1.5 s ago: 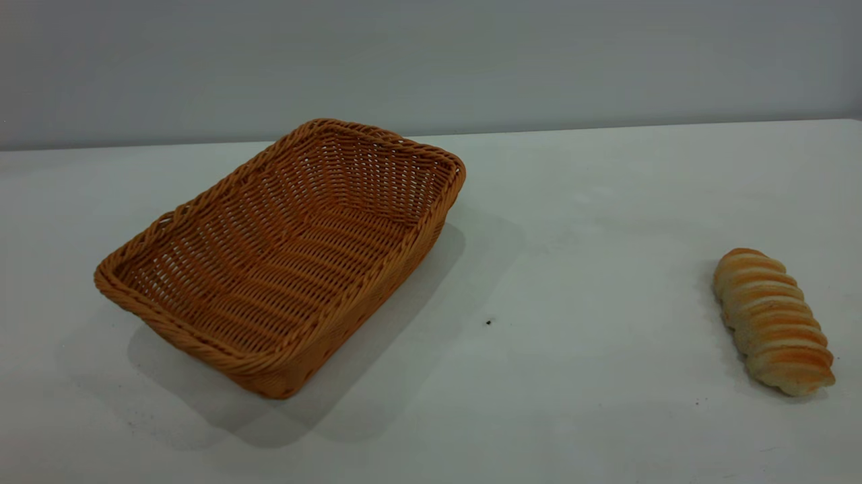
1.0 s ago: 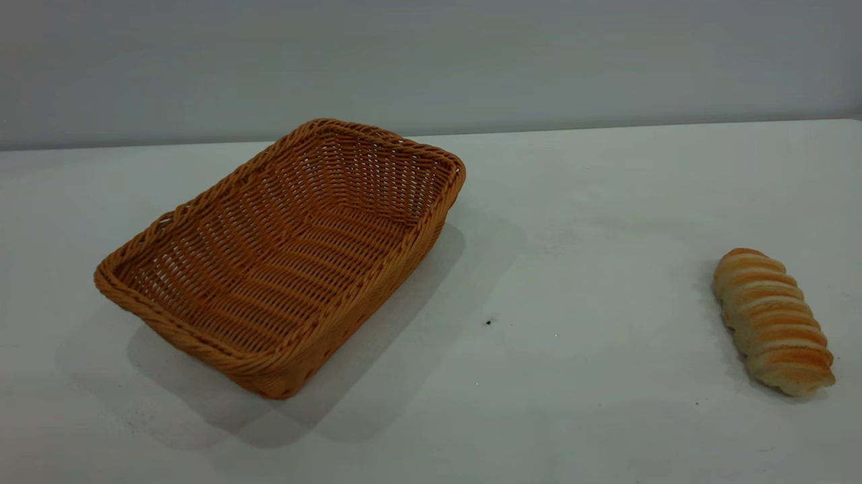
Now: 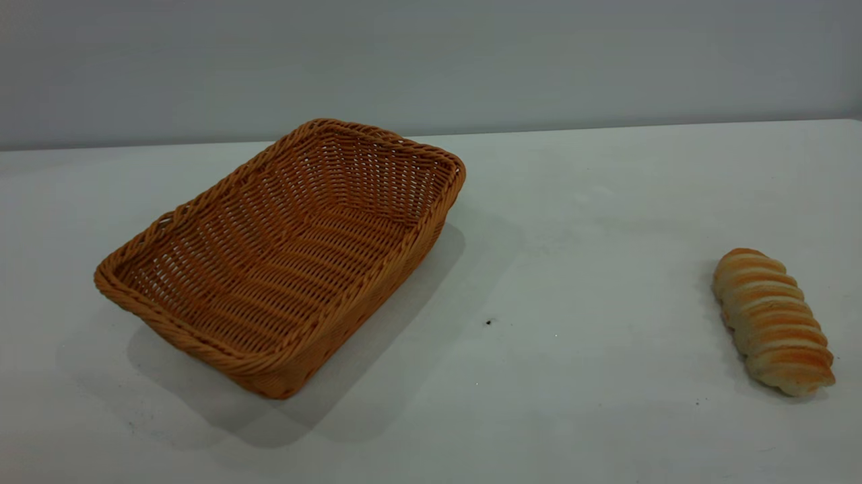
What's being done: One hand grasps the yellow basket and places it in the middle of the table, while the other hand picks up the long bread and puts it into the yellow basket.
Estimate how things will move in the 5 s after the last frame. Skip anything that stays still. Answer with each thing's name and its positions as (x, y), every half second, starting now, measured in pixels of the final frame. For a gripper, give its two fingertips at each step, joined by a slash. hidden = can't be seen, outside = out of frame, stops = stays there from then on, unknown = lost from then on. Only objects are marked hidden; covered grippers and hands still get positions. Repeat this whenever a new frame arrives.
yellow-brown wicker basket: (282, 257) (282, 257) (282, 257) (282, 257) (282, 257) (282, 257) (282, 257) (292, 254) (308, 250) (341, 242) (403, 225)
robot's left gripper: outside outside outside outside outside/(12, 259) outside/(71, 308) (54, 327)/(132, 290) (109, 336)/(176, 294) (142, 332)/(196, 297) (169, 302)/(181, 294) (206, 238)/(218, 231)

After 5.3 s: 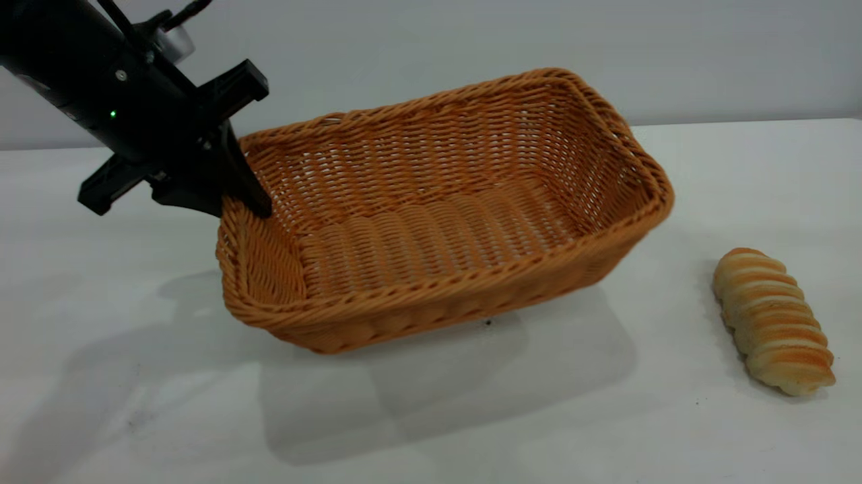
yellow-brown wicker basket: (442, 215) (435, 297) (427, 297) (429, 301) stops
long ridged bread: (773, 321) (773, 321) (773, 321) (773, 321) (773, 321) (773, 321) (773, 321) (773, 321) (773, 321) (774, 320) (801, 272)
robot's left gripper: (252, 220)/(263, 212) (263, 274)/(274, 269) (261, 269)/(273, 264) (246, 278)/(298, 257) (227, 174)/(278, 161) (202, 72)/(255, 55) outside outside outside stops
robot's right gripper: outside outside outside outside outside (843, 200)/outside (787, 229)/(860, 212) (757, 298)/(814, 283) (751, 319)/(801, 303) (767, 324)/(787, 317) (804, 299)/(811, 297)

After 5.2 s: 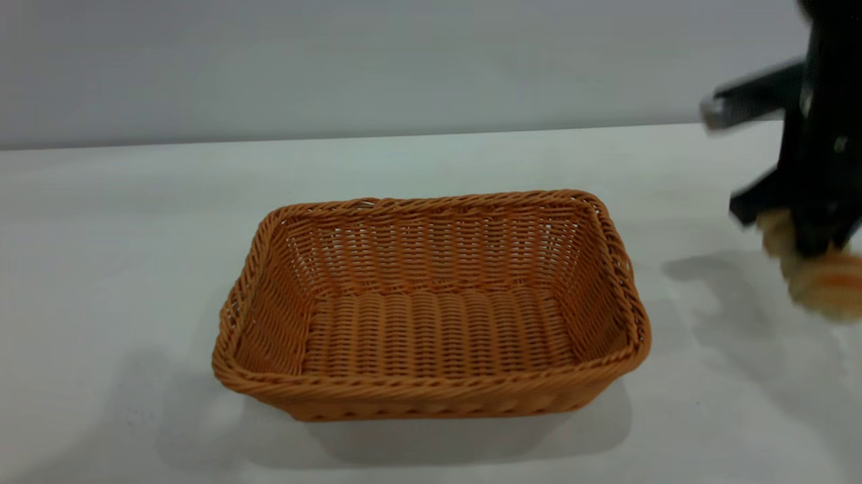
long ridged bread: (812, 251) (737, 139) (575, 180) (552, 228) (529, 276) (516, 302) stops
robot's right gripper: (815, 244)/(822, 241) (735, 122)/(741, 120) (567, 183)/(571, 180) (502, 221)/(529, 202) (500, 228)/(540, 197) (567, 120)/(606, 87) outside outside outside outside outside

